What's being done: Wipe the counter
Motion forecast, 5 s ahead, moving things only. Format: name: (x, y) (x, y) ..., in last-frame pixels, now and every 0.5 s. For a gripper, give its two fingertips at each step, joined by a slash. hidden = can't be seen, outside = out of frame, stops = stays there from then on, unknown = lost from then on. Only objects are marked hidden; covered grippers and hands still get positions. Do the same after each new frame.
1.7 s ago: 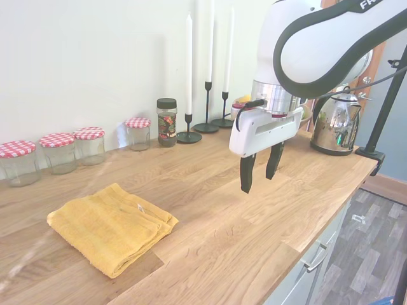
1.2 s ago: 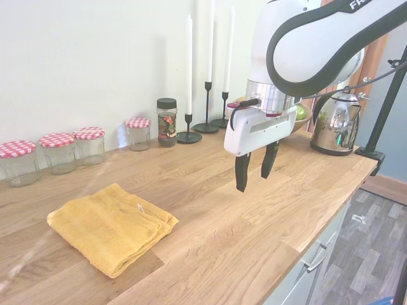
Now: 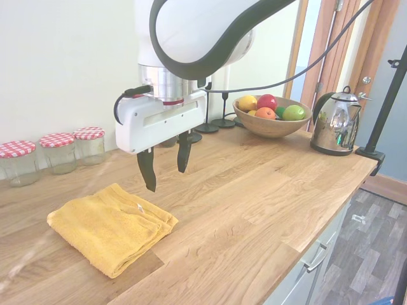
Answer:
yellow folded towel: (111, 227) (111, 227) (111, 227) (111, 227) (112, 227) (117, 223) (123, 218) (123, 217) (151, 204) (185, 188) (217, 173)
robot gripper: (152, 191)/(181, 172) (123, 204)/(155, 183) (99, 218)/(133, 193) (93, 233)/(126, 204) (93, 234)/(126, 204) (100, 227)/(126, 202) (108, 220)/(124, 202) (111, 218)/(121, 204) (140, 205)/(148, 192) (175, 188)/(183, 177) (207, 174)/(214, 164)

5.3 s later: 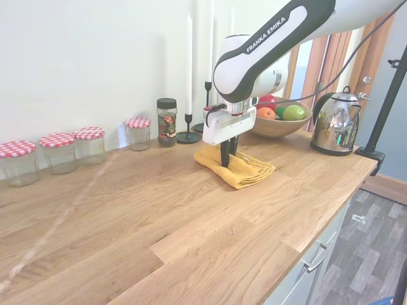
yellow folded towel: (234, 166) (256, 161) (271, 159) (250, 167) (230, 176) (206, 186) (172, 200) (138, 214) (111, 225) stops
robot gripper: (225, 167)/(232, 158) (247, 162)/(255, 153) (262, 160)/(270, 152) (241, 169)/(249, 159) (219, 177)/(227, 167) (195, 186)/(204, 175) (160, 200)/(169, 188) (125, 213)/(134, 200) (97, 224)/(107, 209) (97, 225)/(112, 207) (92, 222)/(120, 199)

